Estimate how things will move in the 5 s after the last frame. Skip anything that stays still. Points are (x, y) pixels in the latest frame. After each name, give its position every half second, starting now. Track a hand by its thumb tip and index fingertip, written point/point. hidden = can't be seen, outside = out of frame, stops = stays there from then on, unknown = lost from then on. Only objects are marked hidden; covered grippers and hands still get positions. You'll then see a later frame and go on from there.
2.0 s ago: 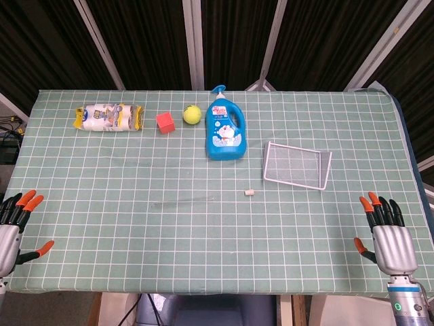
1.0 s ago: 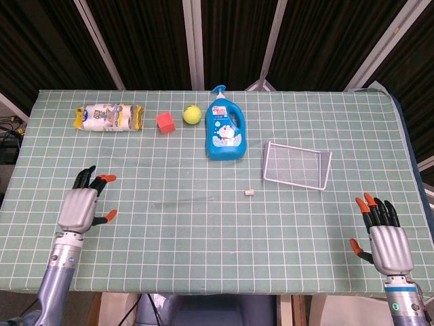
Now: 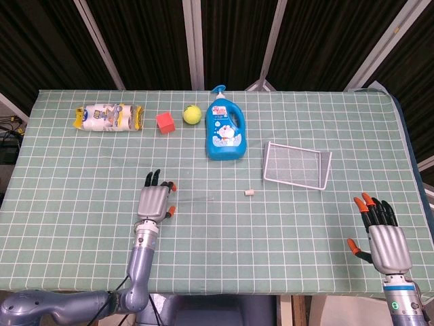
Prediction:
clear glass test tube: (184, 202) (184, 202) (184, 202) (183, 204) (181, 194) (176, 187) (164, 169) (153, 156) (149, 151) stops
left robot hand: (173, 208)/(175, 190) (178, 210)/(179, 197) (177, 208)/(178, 199) (176, 206)/(178, 199) (172, 198)/(174, 189) (165, 191)/(168, 181) (153, 174)/(157, 164) (142, 162)/(145, 152) (136, 157)/(140, 147) stops
right robot hand: (349, 240)/(355, 199) (349, 240)/(355, 198) (349, 240)/(355, 199) (349, 240)/(356, 199) (348, 241)/(355, 200) (340, 238)/(345, 196) (300, 220)/(297, 195) (264, 209)/(256, 187) (257, 201)/(251, 184) (256, 199)/(250, 183) (255, 198)/(249, 183)

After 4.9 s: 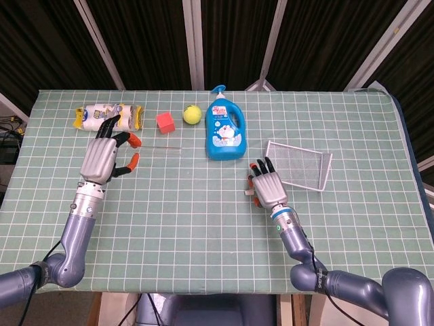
clear glass test tube: (149, 150) (148, 150) (145, 149) (143, 149) (142, 149) (143, 149) (143, 148) (142, 148) (145, 150) (159, 160) (175, 168)
small white stopper: (249, 193) (249, 193) (249, 193) (249, 193) (249, 193) (249, 193) (249, 193) (249, 193) (251, 190) (262, 179) hidden
left robot hand: (137, 154)/(140, 145) (136, 155)/(139, 145) (134, 154)/(137, 145) (132, 154)/(135, 145) (132, 154)/(135, 145) (133, 154)/(136, 145) (132, 154)/(135, 144) (132, 153)/(135, 144) (134, 156)/(137, 146) (150, 166)/(152, 157) (168, 174)/(170, 165)
right robot hand: (255, 198)/(250, 183) (254, 196)/(249, 181) (253, 194)/(247, 177) (252, 192)/(247, 175) (253, 193)/(250, 182) (254, 194)/(250, 184) (253, 194)/(250, 186) (253, 194)/(250, 187) (254, 193)/(251, 184) (264, 183)/(261, 173) (271, 168)/(266, 156)

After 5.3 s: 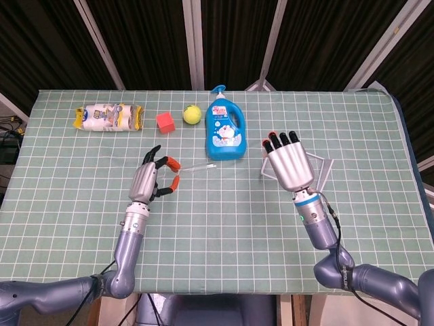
clear glass test tube: (184, 170) (188, 170) (192, 170) (191, 171) (189, 171) (191, 173) (192, 174) stops
left robot hand: (178, 177)/(179, 168) (182, 177)/(183, 168) (186, 178)/(187, 169) (186, 178)/(186, 170) (184, 179)/(185, 170) (186, 181)/(186, 172) (187, 181)/(188, 173) stops
right robot hand: (271, 160)/(264, 145) (259, 162)/(251, 148) (247, 164)/(239, 151) (239, 164)/(231, 151) (233, 165)/(226, 153) (233, 166)/(225, 154) stops

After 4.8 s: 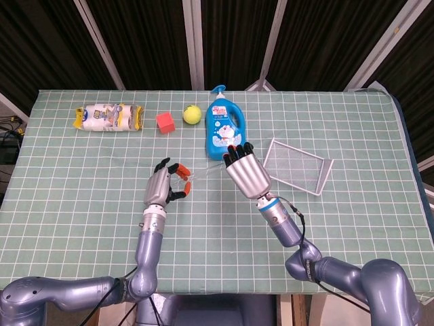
clear glass test tube: (194, 176) (195, 177) (196, 177) (198, 177) (199, 177) (198, 178) (196, 183) (196, 193) (197, 203) (194, 205) (188, 204)
small white stopper: hidden hidden hidden hidden hidden (232, 173) (231, 179) (230, 192) (229, 203) (225, 206) (220, 205)
left robot hand: (189, 183)/(190, 174) (191, 183)/(191, 175) (192, 183)/(193, 175) (194, 182)/(195, 174) (194, 182)/(195, 173) (193, 183)/(194, 174) (191, 188)/(192, 179) (191, 198)/(192, 189) (192, 205)/(194, 197) (189, 207)/(191, 199) (183, 208)/(185, 200)
right robot hand: (233, 168)/(225, 157) (233, 169)/(224, 158) (231, 170)/(223, 159) (231, 170)/(223, 159) (234, 170)/(225, 157) (239, 172)/(230, 158) (247, 171)/(239, 157) (259, 167)/(252, 149) (268, 164)/(261, 144) (271, 165)/(263, 144) (271, 168)/(262, 146)

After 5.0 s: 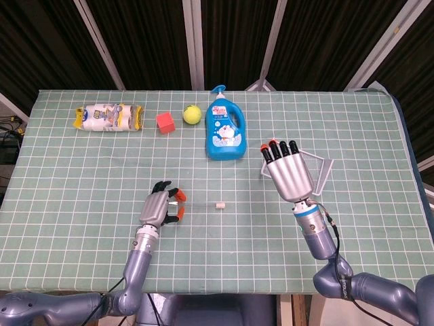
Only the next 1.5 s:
left robot hand: (183, 208)/(185, 200) (175, 209)/(175, 194) (153, 203)/(150, 173) (106, 210)/(100, 164)
right robot hand: (271, 168)/(262, 146) (274, 176)/(265, 151) (302, 190)/(295, 154) (343, 215)/(349, 173)

